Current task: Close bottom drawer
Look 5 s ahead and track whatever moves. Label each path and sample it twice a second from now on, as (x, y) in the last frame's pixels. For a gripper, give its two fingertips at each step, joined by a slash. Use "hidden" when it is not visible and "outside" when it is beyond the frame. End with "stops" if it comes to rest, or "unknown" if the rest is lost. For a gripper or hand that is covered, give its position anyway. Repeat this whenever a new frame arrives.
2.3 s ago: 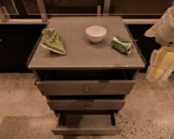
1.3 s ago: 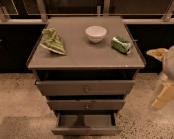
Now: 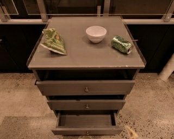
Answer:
robot gripper: (125, 126)/(122, 138) (126, 130)/(120, 138) (127, 134)/(117, 138) (126, 126)/(115, 138) (125, 125)/(111, 138) (121, 123)/(106, 138) (116, 123)/(101, 138) (114, 124)/(101, 137) (108, 127)/(102, 133) (103, 130)/(102, 131) (101, 131)/(101, 132)

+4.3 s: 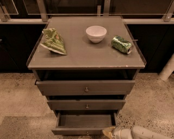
gray wooden drawer with knob: (87, 124) (87, 124) (87, 123) (87, 120) (87, 118) (87, 116) (87, 116) (87, 115) (87, 114) stops
robot gripper: (104, 129)/(103, 131) (102, 130)/(101, 132) (102, 130)/(101, 132) (101, 126)/(100, 128) (101, 124)/(100, 125) (101, 121)/(100, 123) (100, 120)/(99, 122) (99, 119)/(98, 120) (98, 117)/(98, 119) stops

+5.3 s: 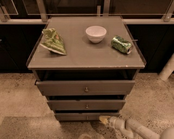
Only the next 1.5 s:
robot gripper: (100, 116)/(99, 118) (110, 119)/(109, 120) (115, 121)/(114, 123) (117, 122)/(116, 124)

